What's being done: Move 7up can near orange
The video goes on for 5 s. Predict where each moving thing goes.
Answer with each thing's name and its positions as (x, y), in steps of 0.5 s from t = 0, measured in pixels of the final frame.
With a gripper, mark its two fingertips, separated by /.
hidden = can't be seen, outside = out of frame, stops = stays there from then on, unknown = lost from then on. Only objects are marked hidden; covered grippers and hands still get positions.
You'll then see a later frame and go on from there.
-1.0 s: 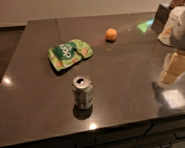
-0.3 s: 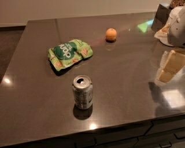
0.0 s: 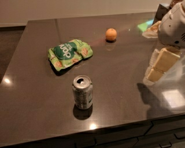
silver 7up can: (83, 92) (83, 92) (83, 92) (83, 92) (83, 92) (83, 92) (83, 91) (88, 85) (98, 74) (104, 67) (110, 60)
robot gripper: (147, 82)/(143, 34) (122, 93)/(116, 39) (99, 104)/(93, 47) (87, 108)/(82, 54) (88, 108)/(82, 60) (87, 105)/(82, 67) (84, 96)/(82, 73) (89, 89)/(88, 68) (97, 76)/(99, 59) (102, 69)/(105, 54) (107, 61)/(111, 50)

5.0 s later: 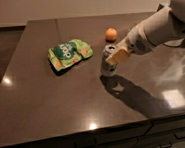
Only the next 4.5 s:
silver 7up can: (110, 60) (111, 56) (113, 51) (115, 47) (115, 42) (116, 38) (117, 38) stops
robot gripper: (107, 61)/(111, 50) (108, 56)/(112, 46) (109, 51)/(113, 41) (112, 46)/(115, 37) (112, 41)/(116, 33) (113, 37)/(116, 30) (114, 36)/(118, 29) stops

